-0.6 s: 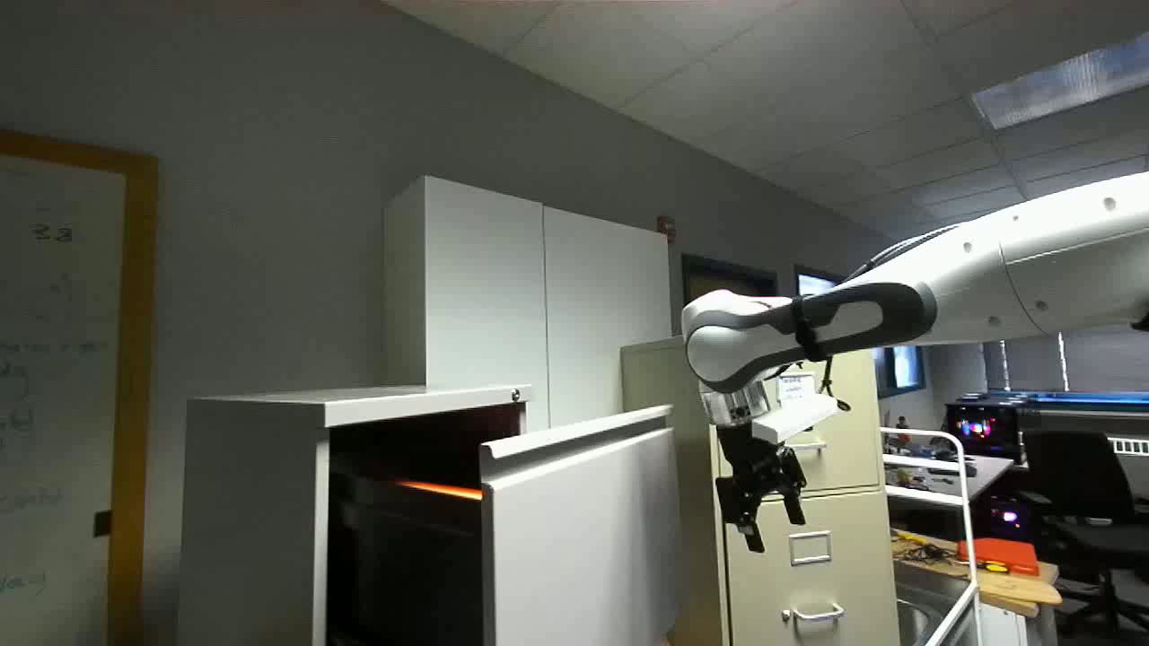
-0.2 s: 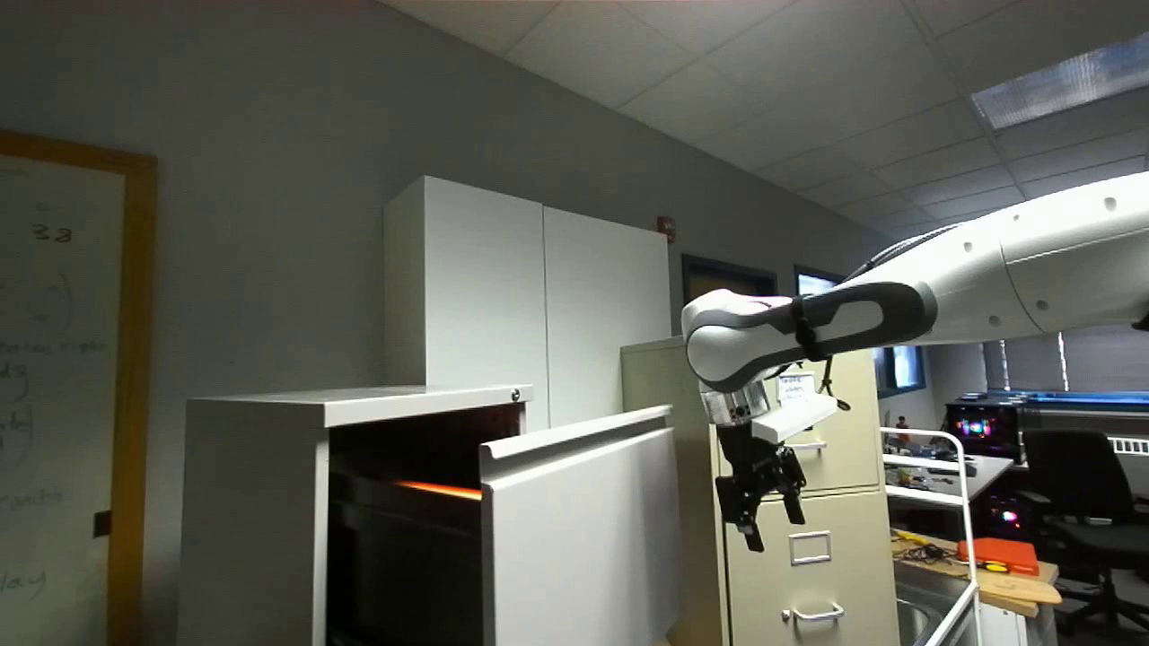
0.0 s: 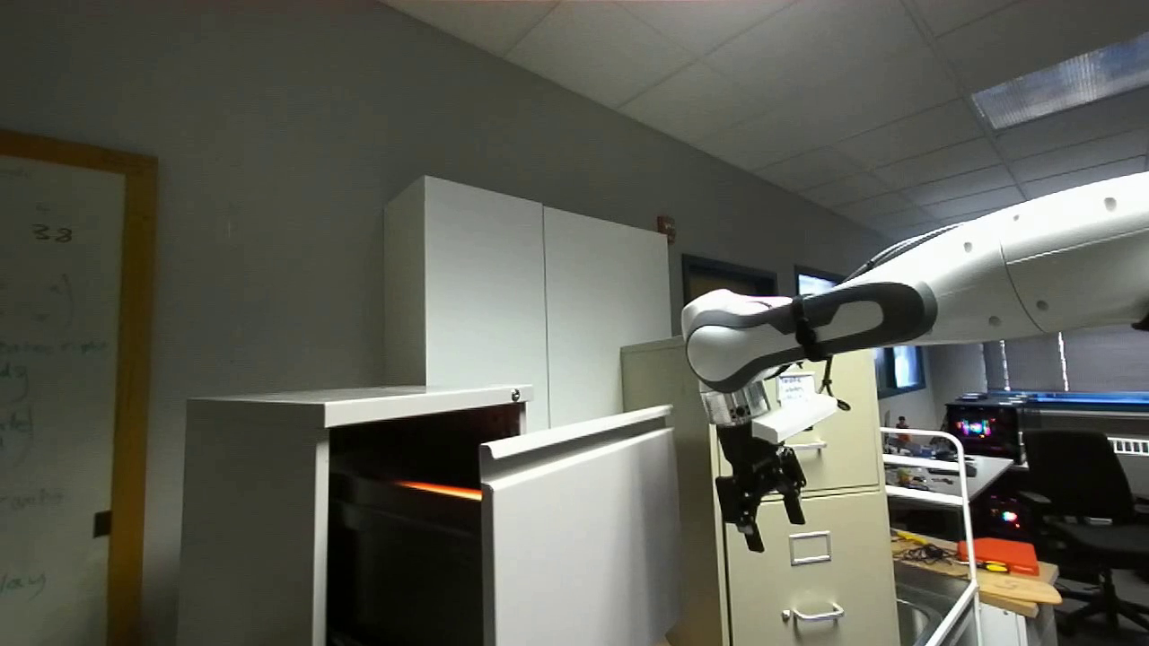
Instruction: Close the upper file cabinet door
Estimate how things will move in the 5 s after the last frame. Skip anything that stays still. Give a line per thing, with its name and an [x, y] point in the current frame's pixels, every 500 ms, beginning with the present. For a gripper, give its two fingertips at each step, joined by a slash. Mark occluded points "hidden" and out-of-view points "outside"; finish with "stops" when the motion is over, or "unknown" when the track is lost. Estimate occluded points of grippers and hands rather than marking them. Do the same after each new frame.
light gray file cabinet drawer: [522, 545] [522, 545] [522, 545] [522, 545] [522, 545] [511, 543] [491, 538] [470, 534] [447, 530] [431, 527] [424, 526]
black robot gripper: [758, 549]/[799, 522] [758, 551]/[799, 524] [758, 552]/[799, 526] [746, 550]/[778, 530] [704, 522]/[719, 512] [662, 502]/[668, 496] [624, 492]/[630, 486] [586, 484]/[592, 477] [544, 483]/[551, 476] [509, 484]/[516, 477] [492, 484]/[499, 477]

